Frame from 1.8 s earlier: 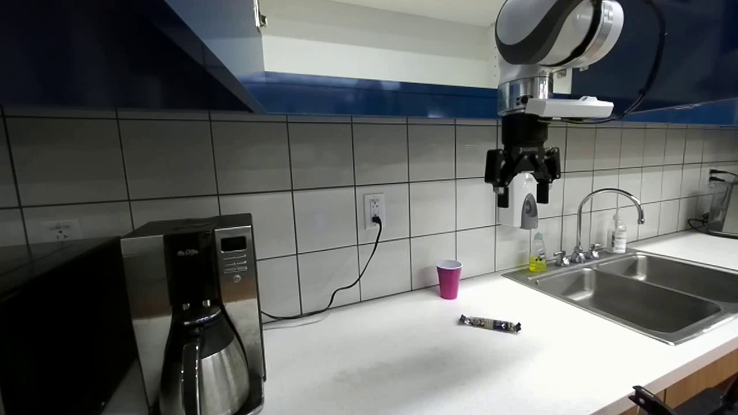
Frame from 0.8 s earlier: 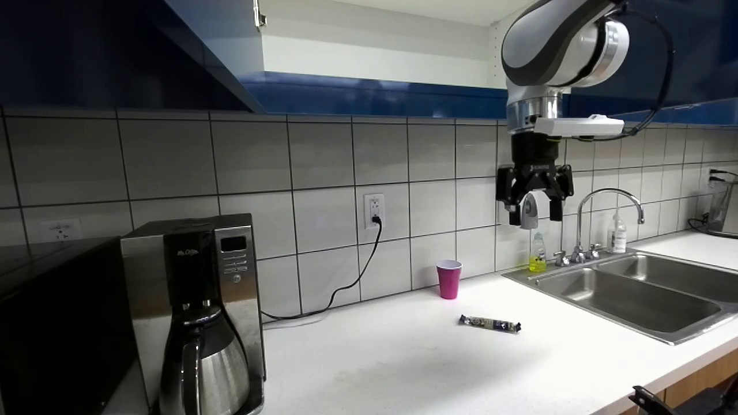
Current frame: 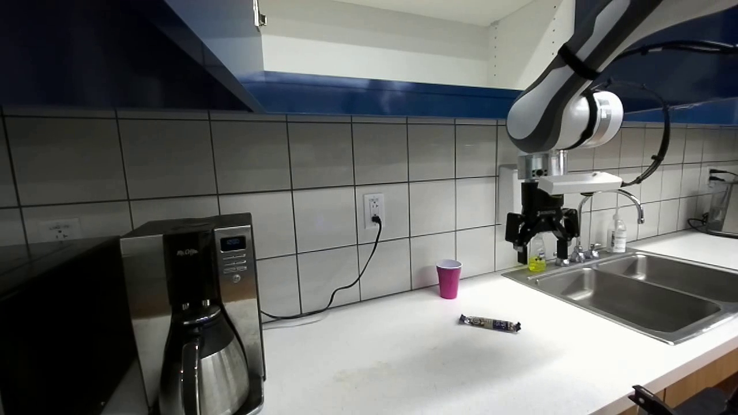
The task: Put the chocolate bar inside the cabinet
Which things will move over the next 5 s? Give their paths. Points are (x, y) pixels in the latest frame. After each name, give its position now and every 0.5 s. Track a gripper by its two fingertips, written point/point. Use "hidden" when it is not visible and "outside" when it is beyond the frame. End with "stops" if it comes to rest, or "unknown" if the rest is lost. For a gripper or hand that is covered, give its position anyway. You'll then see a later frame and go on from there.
gripper: (560, 259)/(526, 264) (547, 281)/(515, 287) (530, 292)/(499, 297) (518, 301)/(489, 306) (513, 308)/(485, 314) (512, 309)/(484, 314) (513, 309)/(485, 316) (511, 308)/(486, 317) (511, 309)/(492, 321) (512, 312)/(499, 326) (507, 313)/(498, 328)

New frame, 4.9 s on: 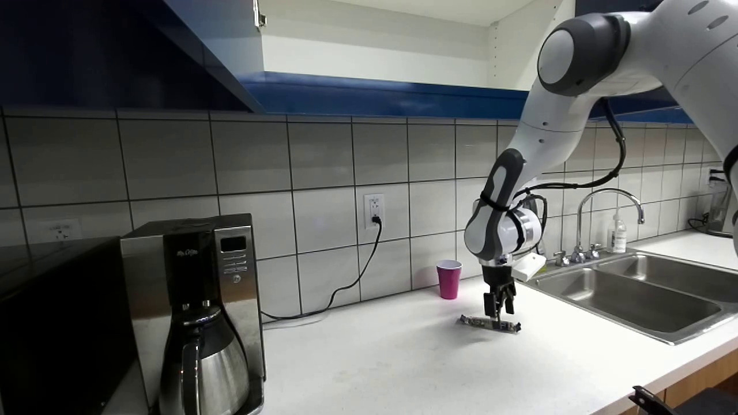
wrapped chocolate bar: (490, 324) (490, 324) (490, 324) (490, 324) (490, 324) (490, 322) (486, 316) (481, 306) (482, 305) (486, 306) (495, 305)
gripper: (509, 314)/(499, 328) (501, 312)/(494, 327) (494, 313)/(491, 327) (494, 315)/(491, 330) (493, 323)/(492, 330) (494, 324)/(493, 329) (490, 318)/(489, 323) (482, 305)/(480, 310) (485, 306)/(479, 310) (486, 311)/(479, 315) (496, 315)/(488, 320)

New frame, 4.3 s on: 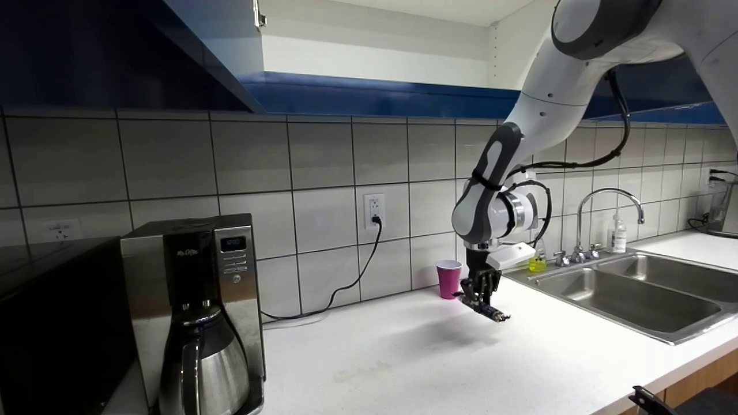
wrapped chocolate bar: (482, 307) (491, 306) (499, 305) (505, 301) (489, 264) (482, 230) (481, 218) (476, 190) (471, 163) (466, 132) (461, 93)
gripper: (486, 308)/(479, 312) (489, 314)/(481, 318) (505, 314)/(496, 320) (511, 301)/(501, 306) (494, 265)/(484, 269) (488, 231)/(477, 234) (486, 219)/(475, 222) (480, 204)/(468, 207) (472, 172)/(460, 175) (472, 135)/(459, 137) (470, 91)/(456, 92)

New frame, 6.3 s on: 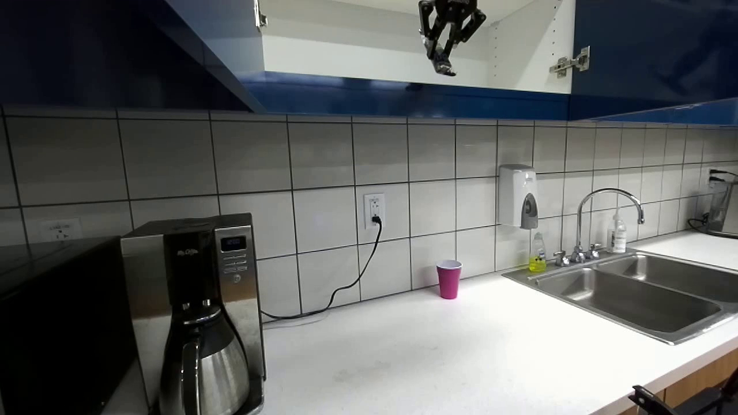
wrapped chocolate bar: (439, 59) (427, 64) (419, 76) stops
gripper: (443, 58)/(430, 57) (432, 63)/(419, 62) (423, 74)/(411, 72) (424, 79)/(407, 77) (434, 78)/(402, 73) (438, 81)/(405, 77) (444, 73)/(410, 69) (451, 65)/(415, 61) (465, 61)/(427, 58) (489, 85)/(451, 84) (505, 149)/(469, 149)

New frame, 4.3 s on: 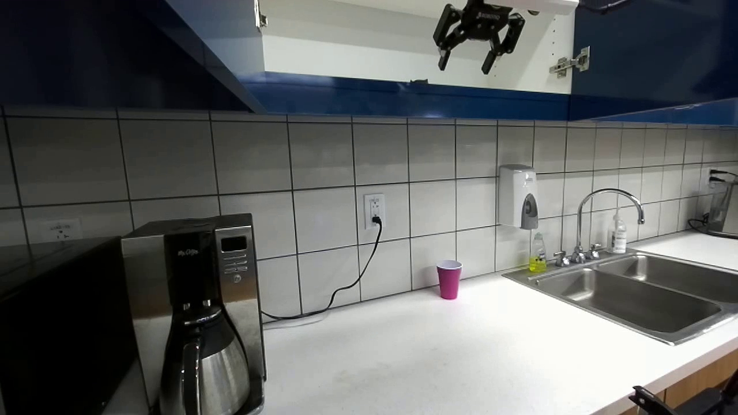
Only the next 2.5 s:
gripper: (483, 71)/(443, 69) (501, 125)/(464, 125) (508, 199)/(473, 200) (501, 251)/(467, 257) (507, 278)/(474, 287) (511, 285)/(478, 294)

